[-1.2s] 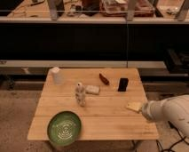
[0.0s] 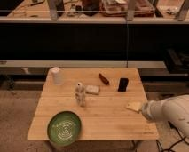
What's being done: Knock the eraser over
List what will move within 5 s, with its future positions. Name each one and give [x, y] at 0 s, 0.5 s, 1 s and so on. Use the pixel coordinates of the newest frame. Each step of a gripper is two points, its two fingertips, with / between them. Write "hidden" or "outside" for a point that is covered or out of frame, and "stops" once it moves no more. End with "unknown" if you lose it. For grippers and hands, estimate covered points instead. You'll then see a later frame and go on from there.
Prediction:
robot's right gripper: [145, 120]/[125, 108] [145, 120]/[125, 108] [145, 119]/[126, 108] [140, 107]/[130, 102] [132, 101]/[131, 101] [123, 99]/[122, 99] [123, 98]/[122, 97] [122, 96]/[121, 96] [124, 92]/[123, 91] [123, 89]/[122, 88] [120, 85]/[119, 85]

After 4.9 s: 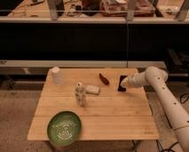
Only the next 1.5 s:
robot's right gripper: [121, 86]/[120, 85] [116, 83]/[115, 83] [119, 80]/[118, 79] [125, 80]/[124, 79]

